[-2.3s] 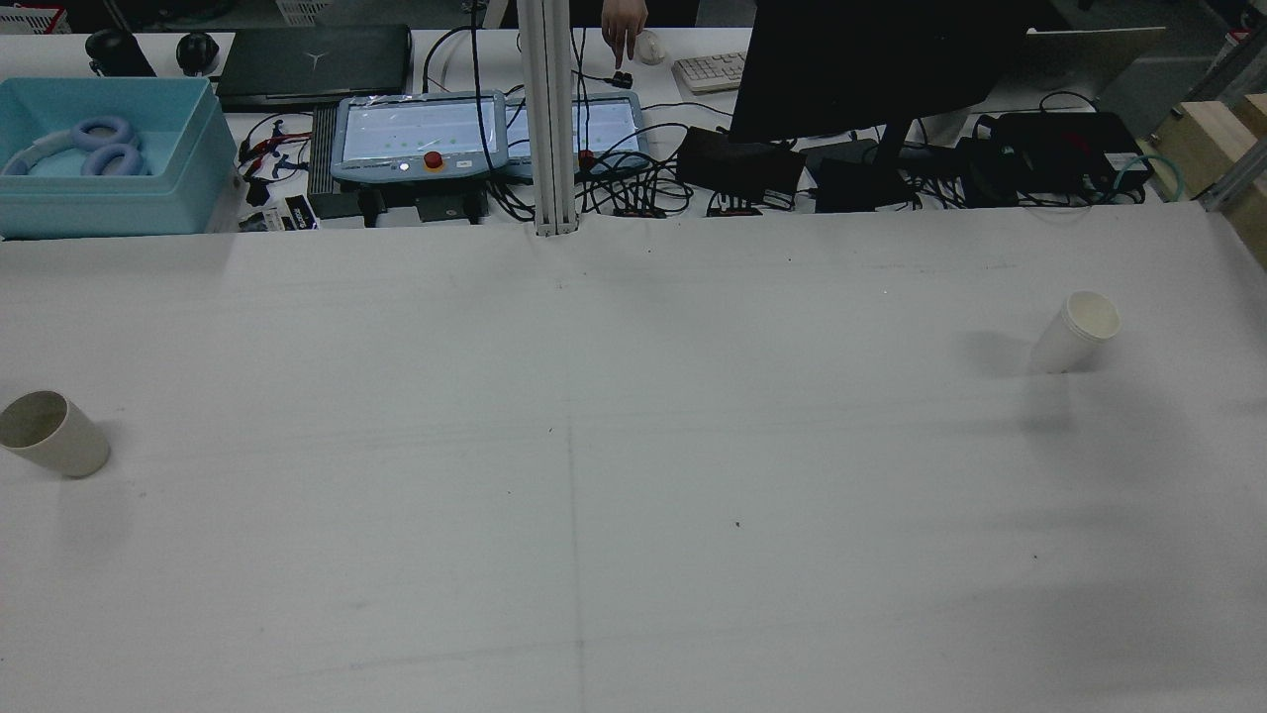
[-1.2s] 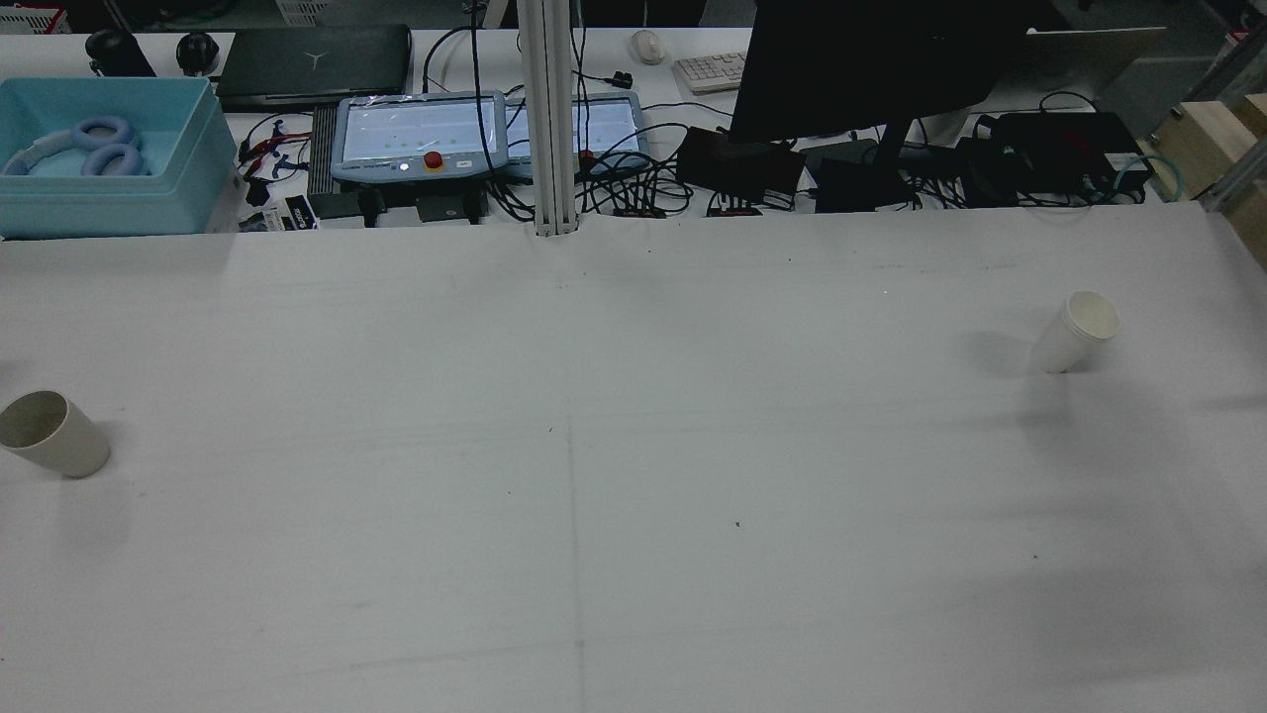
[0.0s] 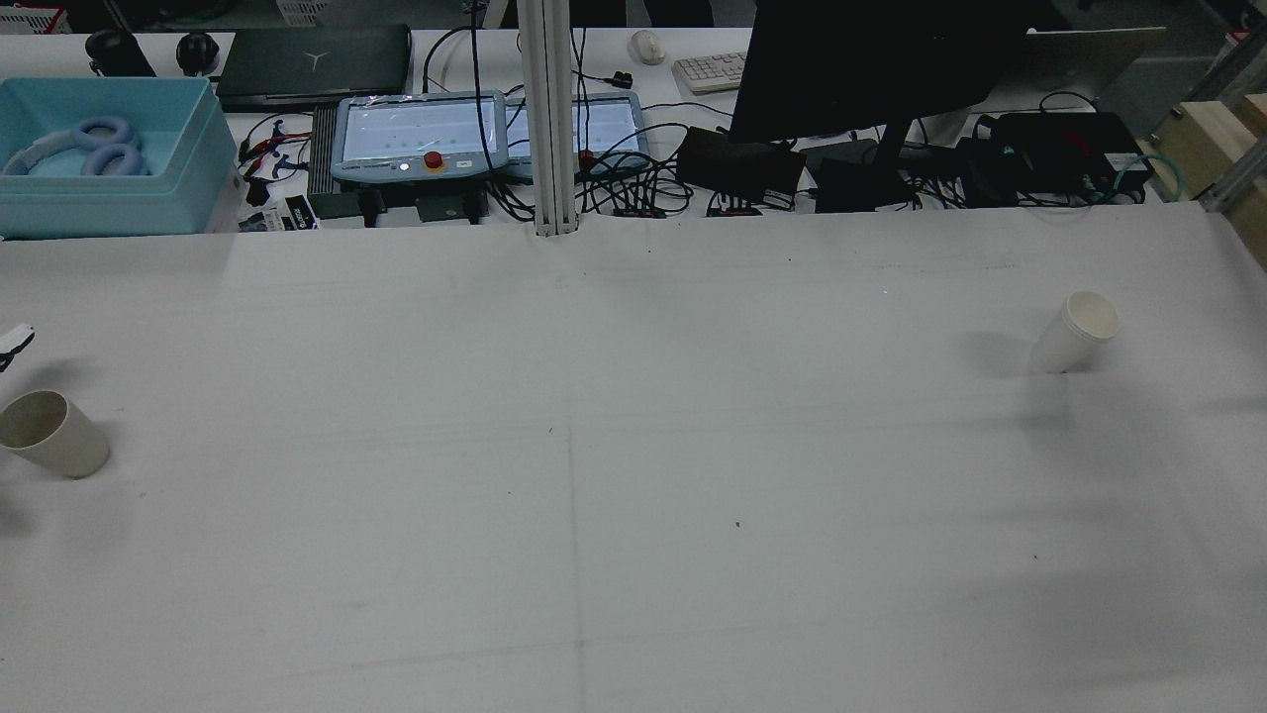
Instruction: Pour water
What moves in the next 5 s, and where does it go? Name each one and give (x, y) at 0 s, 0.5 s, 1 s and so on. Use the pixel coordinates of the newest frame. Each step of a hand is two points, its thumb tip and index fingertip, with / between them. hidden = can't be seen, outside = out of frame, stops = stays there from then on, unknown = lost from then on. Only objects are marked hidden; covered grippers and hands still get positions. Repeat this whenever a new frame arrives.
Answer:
beige paper cup: (53, 434) (53, 434) (59, 432) (65, 428) (75, 416) (93, 386) (113, 346) (107, 317) (101, 296) stops
left robot hand: (0, 495)/(32, 329) (12, 511)/(69, 338) (45, 505)/(107, 346) (63, 496)/(115, 382) (85, 477)/(124, 398) (118, 432)/(140, 368) (146, 384)/(158, 326) (142, 352)/(151, 293) (139, 331)/(146, 272) stops
right robot hand: outside outside outside outside outside outside outside outside (1100, 374)/(1108, 259) (1079, 380)/(1088, 266) (1059, 380)/(1069, 270)

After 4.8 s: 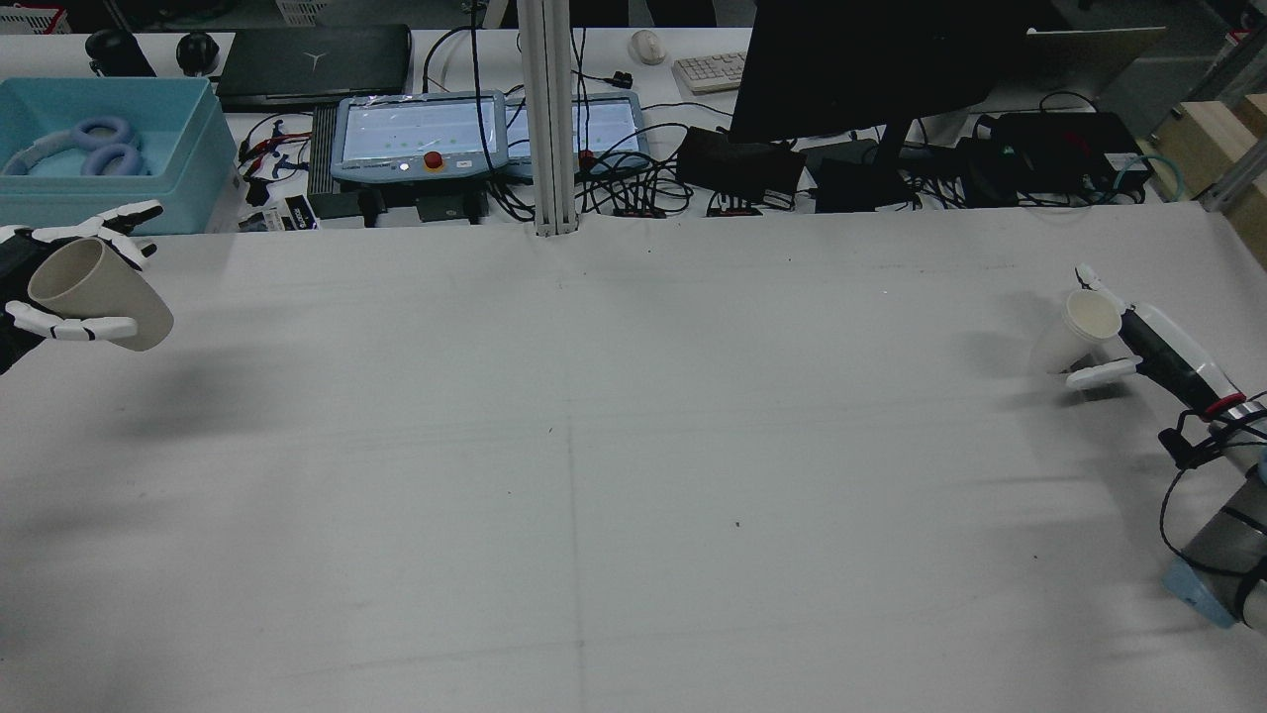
beige paper cup: (99, 293) (97, 295) (100, 292) (150, 274) (333, 276) (535, 378) (686, 410) (732, 401) (753, 389) (742, 387) (729, 385)
white paper cup: (1075, 331) (1068, 327) (1075, 321) (1074, 281) (1056, 221) (1045, 176) (1016, 158) (955, 194) (889, 241) (848, 259) (810, 275)
left robot hand: (135, 327)/(143, 267) (135, 329)/(143, 269) (137, 326)/(145, 266) (187, 310)/(196, 250) (367, 315)/(381, 259) (564, 427)/(582, 370) (710, 464)/(728, 399) (752, 454)/(765, 380) (771, 439)/(779, 358) (759, 436)/(768, 354) (745, 434)/(755, 352)
right robot hand: (1067, 382)/(1077, 269) (1043, 375)/(1053, 273) (1041, 351)/(1043, 284) (1044, 306)/(1040, 272) (1020, 255)/(1020, 207) (1009, 228)/(1003, 162) (987, 220)/(970, 141) (941, 254)/(917, 165) (888, 299)/(860, 198) (850, 312)/(822, 215) (813, 323)/(785, 232)

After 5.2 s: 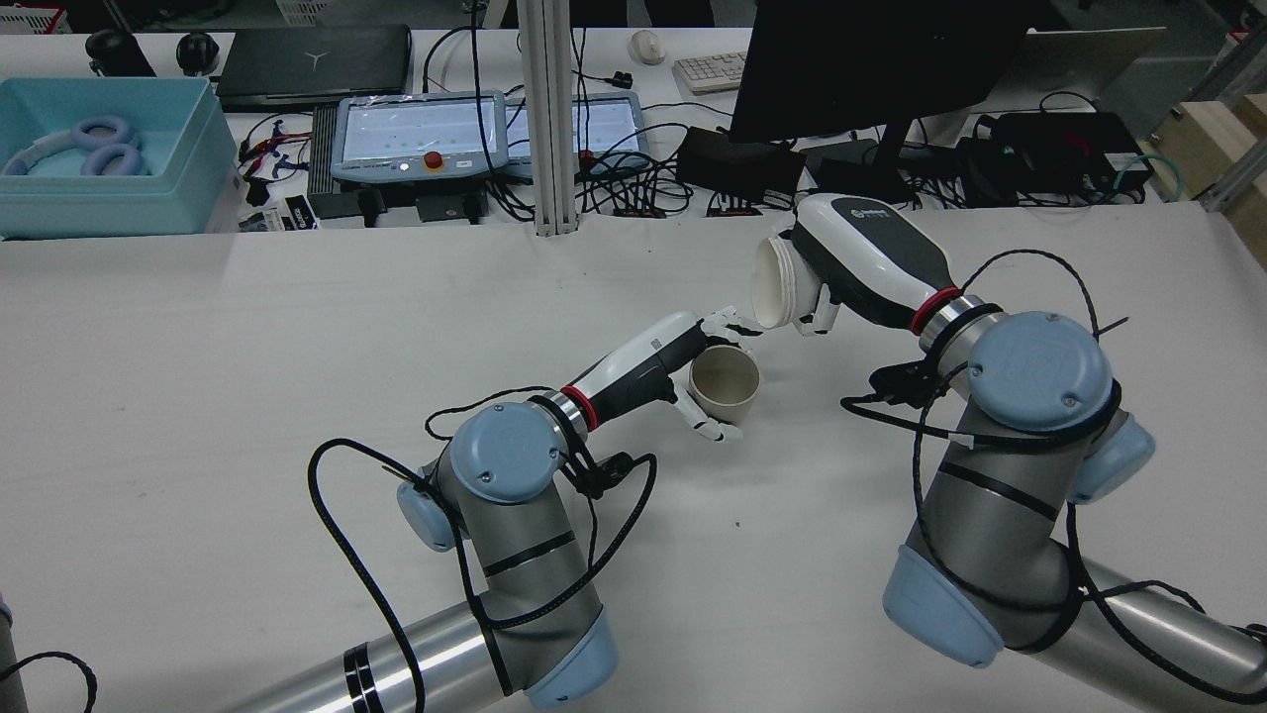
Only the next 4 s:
beige paper cup: (725, 384) (670, 345) (553, 283) (424, 228) (331, 234) (239, 279) (132, 364) (103, 396) (91, 417)
white paper cup: (796, 281) (952, 162) hidden hidden hidden (1249, 255) (1157, 296) (1090, 312) (1084, 317)
left robot hand: (740, 434)/(750, 351) (692, 391)/(703, 326) (581, 323)/(595, 267) (457, 264)/(472, 210) (363, 270)/(379, 215) (268, 317)/(284, 260) (159, 402)/(172, 344) (133, 435)/(146, 377) (109, 472)/(138, 399)
right robot hand: (800, 327)/(772, 238) (940, 228)/(917, 133) outside outside outside (1237, 277)/(1227, 226) (1192, 297)/(1200, 196) (1181, 312)/(1197, 198) (1174, 320)/(1190, 204)

